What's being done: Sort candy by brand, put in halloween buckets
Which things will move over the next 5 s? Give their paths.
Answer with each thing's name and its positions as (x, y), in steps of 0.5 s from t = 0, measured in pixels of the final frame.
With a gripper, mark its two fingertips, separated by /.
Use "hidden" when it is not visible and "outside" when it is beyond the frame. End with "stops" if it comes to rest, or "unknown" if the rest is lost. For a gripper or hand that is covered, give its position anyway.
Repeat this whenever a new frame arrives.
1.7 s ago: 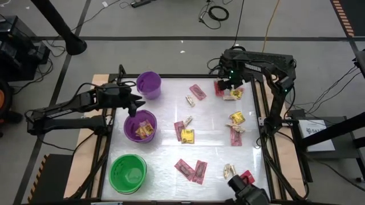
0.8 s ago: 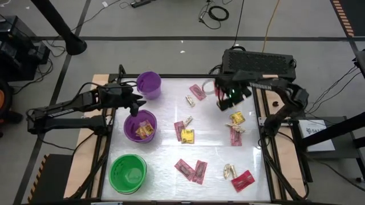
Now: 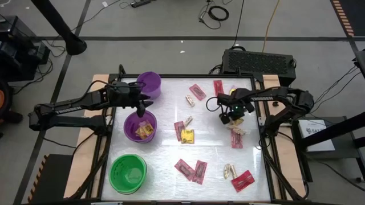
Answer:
yellow candy packet: (237, 120) (191, 106) (161, 112) (145, 126) stops
yellow candy packet: (188, 136) (188, 136) (188, 136) (188, 136) (188, 136) (188, 136) (188, 136) (188, 136) (188, 136) (182, 132) (163, 125)
robot's left gripper: (151, 98)/(153, 103) (150, 98)/(153, 103) (146, 99)/(149, 104) (141, 97)/(143, 103) (139, 101)/(141, 106) (140, 102)/(141, 108) (143, 98)/(145, 105) (143, 98)/(145, 104) (147, 98)/(149, 104) stops
robot's right gripper: (235, 119)/(235, 119) (190, 102)/(190, 102) (160, 110)/(160, 110) (143, 126)/(143, 126) (143, 122)/(143, 120) (166, 127)/(167, 124) (186, 130)/(187, 127) (188, 134)/(188, 129) (191, 135)/(191, 128) (193, 130)/(193, 130) (161, 112)/(161, 112)

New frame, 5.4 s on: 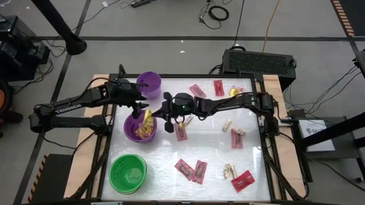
yellow candy packet: (148, 119) (142, 124) (141, 130) stops
yellow candy packet: (236, 92) (236, 92) (236, 92) (236, 92) (236, 92) (236, 92) (237, 93) (231, 90) (206, 85) (158, 103) (141, 120)
robot's left gripper: (147, 99)/(149, 105) (142, 104)/(144, 110) (139, 103)/(141, 109) (141, 101)/(143, 107) (144, 99)/(147, 103) (146, 95)/(150, 100) (148, 92)/(152, 96) (148, 92)/(152, 96) (146, 94)/(150, 98) (144, 99)/(147, 104) (138, 104)/(140, 110)
robot's right gripper: (151, 115)/(151, 115) (142, 119)/(142, 119) (146, 123)/(146, 120) (176, 102)/(176, 100) (224, 85)/(225, 85) (234, 85)/(238, 82) (234, 92)/(239, 87) (235, 85)/(235, 84) (204, 79)/(205, 79) (150, 99)/(150, 99) (136, 114)/(136, 114)

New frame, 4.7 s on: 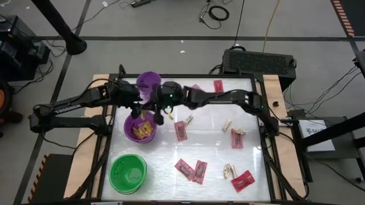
yellow candy packet: (143, 113) (139, 125) stops
red candy packet: (200, 172) (200, 172) (200, 172) (200, 172) (200, 172) (200, 172) (200, 172) (200, 172) (202, 173) (194, 152) (192, 132)
robot's left gripper: (143, 100)/(145, 106) (138, 103)/(140, 109) (137, 102)/(140, 108) (140, 99)/(143, 105) (158, 100)/(159, 106) (178, 109)/(178, 116) (184, 112)/(184, 119) (179, 115)/(178, 122) (175, 114)/(175, 120) (176, 116)/(175, 123) (188, 116)/(187, 122)
robot's right gripper: (141, 107)/(141, 107) (137, 117)/(137, 117) (140, 121)/(141, 118) (151, 122)/(150, 120) (188, 110)/(189, 106) (212, 130)/(213, 125) (203, 164)/(201, 159) (205, 166)/(203, 161) (205, 164)/(205, 163) (200, 151)/(200, 151) (195, 130)/(195, 130)

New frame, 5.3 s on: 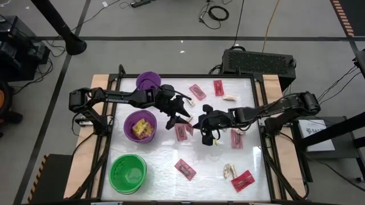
red candy packet: (189, 129) (188, 126) (187, 119) (184, 112) (172, 103) (160, 94) (151, 87) stops
robot's left gripper: (190, 117)/(188, 123) (189, 116)/(187, 123) (188, 118)/(188, 119) (182, 106)/(182, 106) (154, 75)/(154, 75) (147, 72)/(149, 74) (161, 82)/(164, 85) (184, 109)/(183, 113) (187, 113)/(187, 118) stops
robot's right gripper: (193, 127)/(193, 127) (192, 123)/(192, 123) (192, 121)/(192, 121) (192, 119)/(192, 119) (192, 118)/(192, 117) (192, 116)/(192, 115) (194, 116)/(194, 115) (215, 133)/(216, 133) (237, 145)/(239, 145) (235, 143)/(242, 141) (237, 147)/(240, 146)

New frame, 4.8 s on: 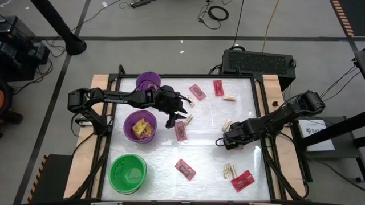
red candy packet: (237, 140) (229, 145) (218, 139) (208, 132) (203, 129) (200, 128) (197, 128) (196, 128) (192, 105) (171, 95) (150, 86)
robot's left gripper: (187, 113)/(186, 118) (187, 113)/(186, 117) (195, 114)/(195, 116) (195, 121)/(196, 123) (196, 123)/(196, 125) (194, 124)/(195, 125) (194, 123)/(194, 124) (194, 124)/(194, 125) (189, 103)/(189, 103) (154, 81)/(154, 81) (142, 75)/(142, 75)
robot's right gripper: (236, 146)/(243, 144) (230, 148)/(230, 148) (212, 133)/(212, 133) (209, 131)/(209, 131) (208, 132)/(208, 132) (203, 129)/(203, 129) (203, 131)/(203, 131) (201, 131)/(202, 130) (206, 129)/(209, 123) (210, 119)/(214, 114) (219, 89)/(226, 87)

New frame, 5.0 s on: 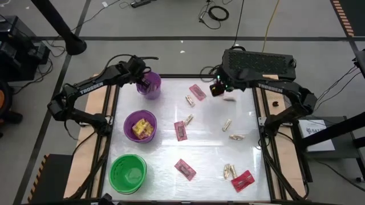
red candy packet: (219, 88) (219, 88) (218, 89) (216, 88) (210, 86) (203, 88) (195, 90) (194, 90) (194, 91) (193, 92) (179, 84)
robot's left gripper: (142, 75)/(142, 75) (141, 75)/(144, 77) (145, 72)/(149, 75) (150, 71)/(154, 75) (169, 77)/(171, 79) (181, 88)/(183, 89) (190, 90)/(191, 91) (190, 89)/(192, 91) (192, 89)/(192, 90) (191, 90)/(191, 90) (177, 81)/(177, 82)
robot's right gripper: (219, 89)/(226, 87) (218, 91)/(224, 89) (221, 94)/(226, 91) (222, 97)/(222, 97) (206, 87)/(206, 87) (196, 96)/(196, 96) (195, 99)/(195, 99) (195, 100)/(195, 100) (195, 100)/(195, 100) (195, 100)/(196, 99) (202, 99)/(206, 95)

